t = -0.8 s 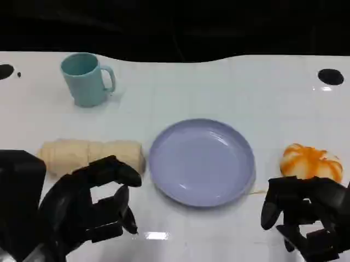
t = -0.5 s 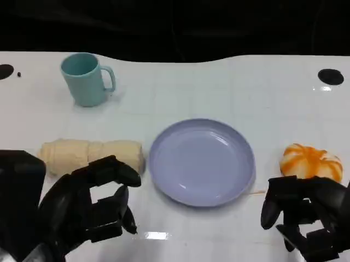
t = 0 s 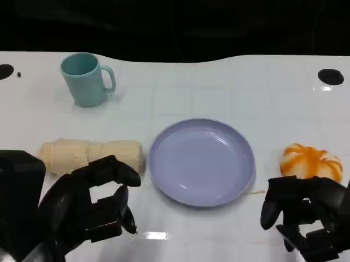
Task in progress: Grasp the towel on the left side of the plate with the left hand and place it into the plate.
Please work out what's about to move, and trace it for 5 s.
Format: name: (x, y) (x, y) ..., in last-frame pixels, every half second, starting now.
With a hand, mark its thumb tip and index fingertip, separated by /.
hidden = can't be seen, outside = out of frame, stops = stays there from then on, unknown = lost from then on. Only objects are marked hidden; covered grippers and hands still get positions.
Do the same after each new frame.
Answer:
rolled beige towel: (91, 158) (91, 158) (91, 158) (91, 158) (89, 158) (86, 159) (91, 146) (117, 131) (165, 131) (191, 154) (198, 156)
left black robot hand: (125, 187)/(138, 183) (121, 180)/(137, 172) (112, 176)/(128, 143) (102, 172)/(119, 114) (97, 172)/(112, 128) (91, 171)/(105, 142) (98, 160)/(108, 128) (122, 148)/(134, 111) (167, 150)/(184, 113) (191, 170)/(212, 137) (199, 175)/(219, 116)
right black robot hand: (277, 227)/(265, 228) (275, 227)/(262, 229) (273, 228)/(261, 229) (271, 228)/(259, 230) (271, 228)/(259, 230) stops

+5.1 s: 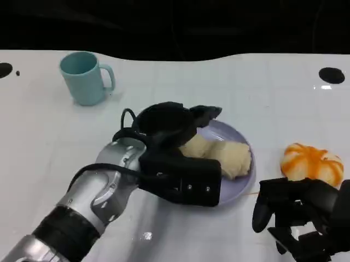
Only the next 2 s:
left black robot hand: (200, 175)/(220, 110) (185, 175)/(201, 112) (164, 174)/(180, 149) (128, 189)/(143, 194) (126, 194)/(133, 195)
right black robot hand: (269, 229)/(256, 231) (269, 228)/(257, 230) (269, 227)/(257, 230) (270, 227)/(258, 229) (277, 227)/(266, 229)

